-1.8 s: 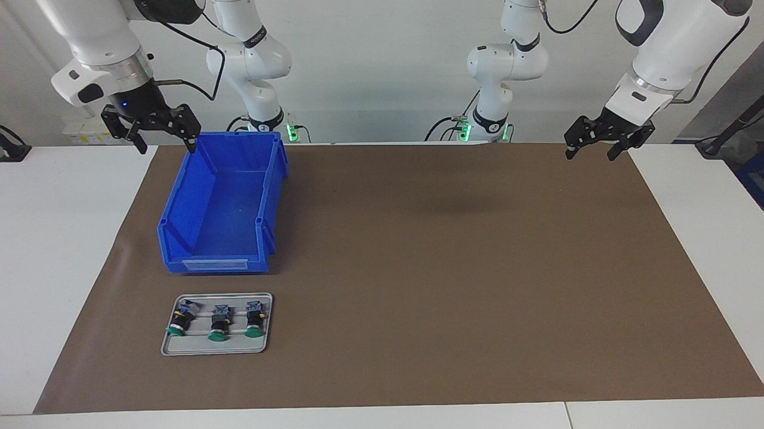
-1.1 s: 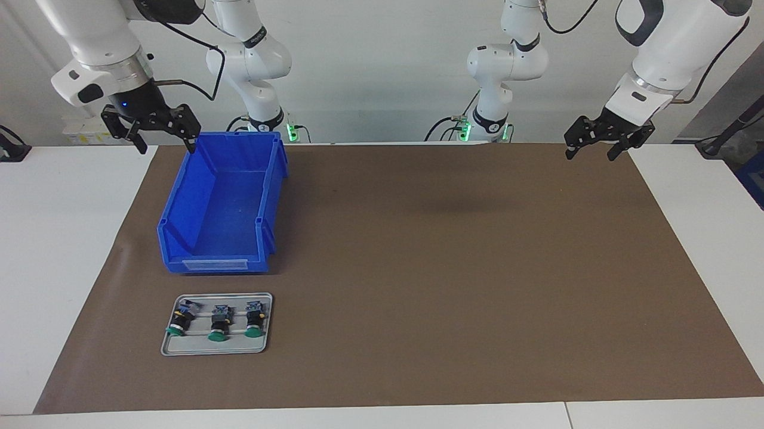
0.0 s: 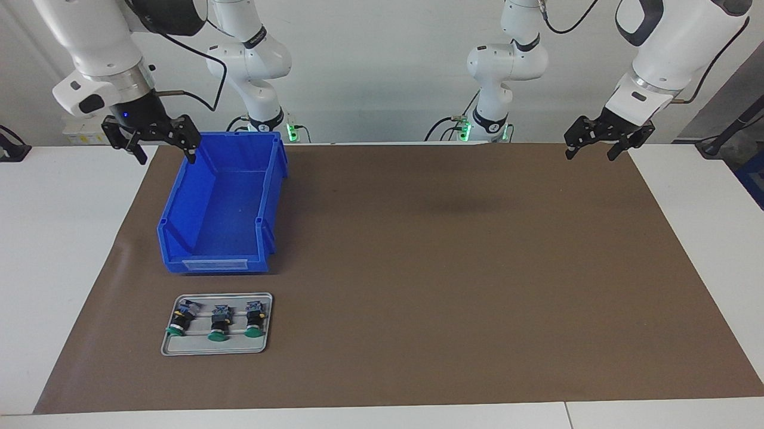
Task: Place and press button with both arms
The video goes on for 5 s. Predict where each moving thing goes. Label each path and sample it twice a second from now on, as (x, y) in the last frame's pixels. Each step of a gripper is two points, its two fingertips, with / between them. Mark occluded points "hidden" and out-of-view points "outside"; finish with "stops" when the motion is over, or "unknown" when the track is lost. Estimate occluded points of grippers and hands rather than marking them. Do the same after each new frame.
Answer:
green-capped push button: (220, 323) (220, 323) (220, 323) (220, 323) (220, 321) (224, 306) (228, 292) (288, 273) (351, 254) (395, 240) (396, 240)
robot's left gripper: (572, 155)/(611, 156) (572, 155)/(611, 156) (572, 155)/(611, 156) (572, 155)/(611, 156) (572, 155)/(611, 156) (572, 155)/(611, 156) (572, 155)/(611, 156) (572, 155)/(611, 156) (568, 155)/(608, 156) (562, 155)/(602, 157) (533, 155)/(574, 160)
robot's right gripper: (152, 196)/(197, 195) (182, 289)/(222, 287) (199, 319)/(237, 317) (202, 324)/(235, 322) (209, 323)/(232, 322) (204, 320)/(220, 321) (224, 286)/(234, 296) (323, 252)/(327, 266) (382, 232)/(387, 244) (398, 236)/(403, 247) (396, 237)/(400, 248)

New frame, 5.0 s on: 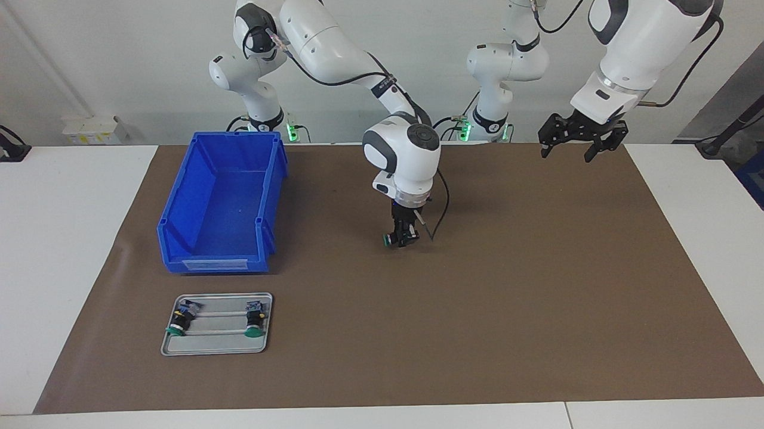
robot's left gripper: (531, 155)/(573, 161) (502, 170)/(543, 179) (451, 178)/(488, 193) (401, 202)/(428, 224) (384, 214)/(398, 238) (377, 224)/(387, 247) (379, 226)/(388, 249) (377, 230)/(386, 252) (377, 232)/(385, 252) (378, 237)/(384, 251) (379, 240)/(384, 250)
robot's right gripper: (396, 237)/(400, 249) (382, 233)/(392, 258) (303, 233)/(322, 257) (210, 219)/(238, 238) (160, 201)/(195, 214) (136, 158)/(172, 169) (149, 153)/(189, 160) (151, 151)/(193, 155) (165, 152)/(207, 155) (159, 152)/(201, 155) (159, 151)/(201, 155)

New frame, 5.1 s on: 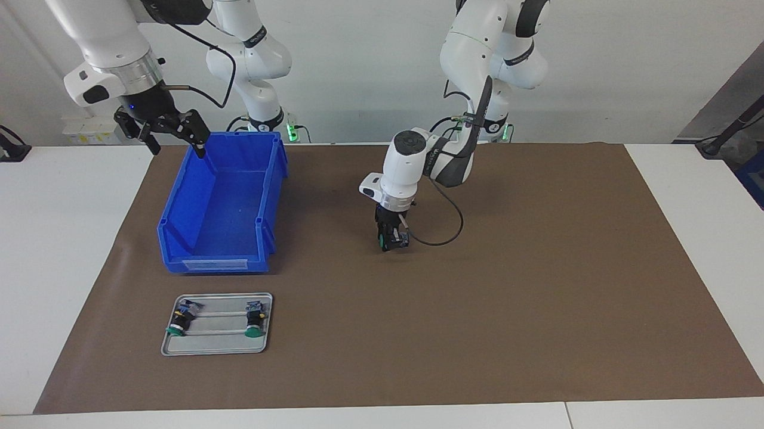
green-capped push button: (394, 241) (397, 243) (408, 242) (426, 239) (455, 230) (474, 222) (477, 217) (472, 214) (465, 212) (456, 210) (439, 210)
robot's left gripper: (379, 240)/(384, 250) (386, 244)/(393, 255) (395, 245)/(403, 257) (407, 237)/(414, 251) (450, 226)/(456, 240) (463, 216)/(469, 229) (463, 211)/(468, 224) (462, 209)/(467, 222) (451, 205)/(456, 219) (439, 201)/(444, 215) (421, 202)/(426, 215)

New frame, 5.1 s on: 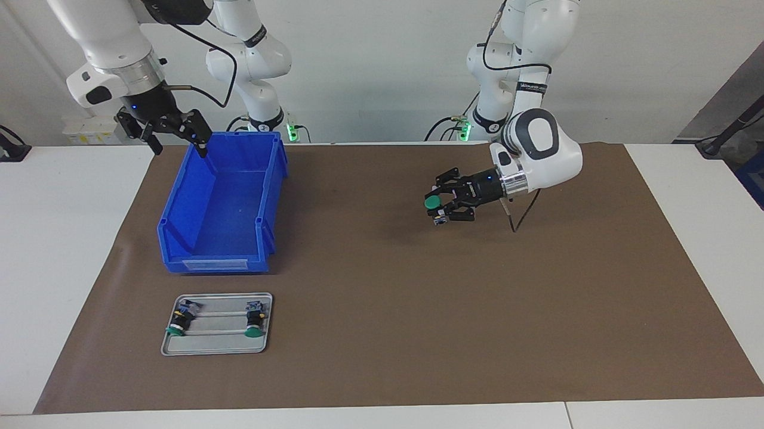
green-capped push button: (436, 210) (424, 224) (424, 232) (423, 240) stops
robot's left gripper: (419, 204)/(423, 217) (413, 215)/(417, 227) (413, 222)/(417, 233) (412, 231)/(416, 242) (412, 230)/(416, 242) (413, 230)/(416, 242) (413, 230)/(417, 242) (416, 229)/(422, 246) (418, 227)/(427, 250) (427, 217)/(436, 245) (449, 193)/(461, 224)

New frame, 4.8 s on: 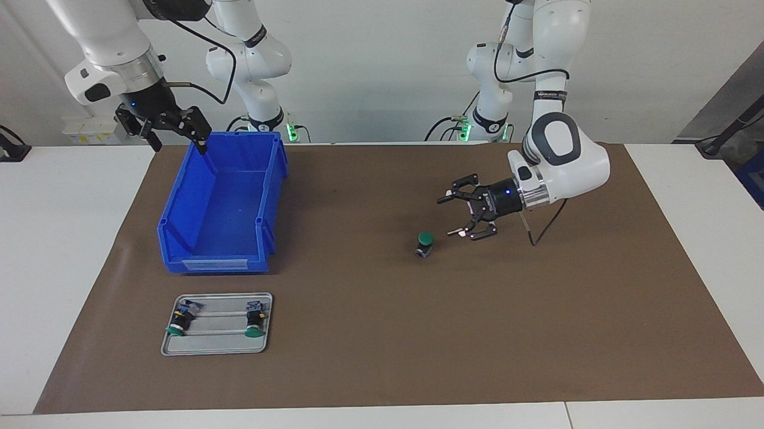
robot's left gripper: (438, 205)/(448, 235) (468, 183)/(488, 212) (484, 170)/(516, 191) (458, 171)/(493, 178) (445, 192)/(453, 193) (437, 221)/(438, 221) (432, 235)/(432, 235) (424, 238)/(424, 238) (428, 236)/(428, 237) (467, 224)/(468, 224) (541, 185)/(556, 185)
robot's right gripper: (160, 148)/(202, 151) (160, 148)/(202, 151) (160, 148)/(202, 151) (160, 148)/(202, 152) (160, 149)/(202, 152) (160, 149)/(203, 152) (161, 149)/(203, 152) (161, 149)/(203, 152) (161, 149)/(203, 152) (173, 151)/(215, 153) (259, 177)/(300, 180)

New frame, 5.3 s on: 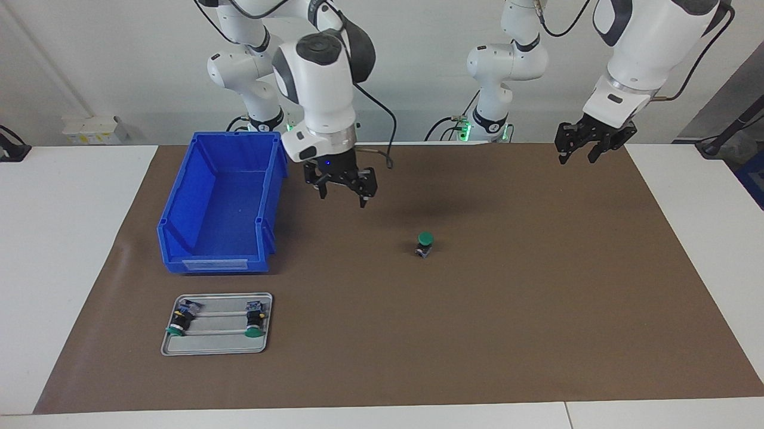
green-capped push button: (424, 244) (424, 244) (424, 244) (424, 244) (423, 245) (422, 245) (420, 245) (396, 242) (304, 224) (237, 214) (216, 220)
robot's left gripper: (563, 162)/(591, 160) (568, 150)/(603, 148) (567, 151)/(602, 150) (572, 151)/(608, 148) (580, 149)/(620, 146) stops
robot's right gripper: (320, 196)/(357, 204) (381, 218)/(412, 232) (407, 227)/(437, 239) (409, 239)/(439, 251) (408, 242)/(437, 253) (411, 244)/(433, 252) (415, 250)/(426, 254) (379, 241)/(392, 245) (299, 226)/(314, 229) (229, 215)/(243, 216) (214, 227)/(227, 228)

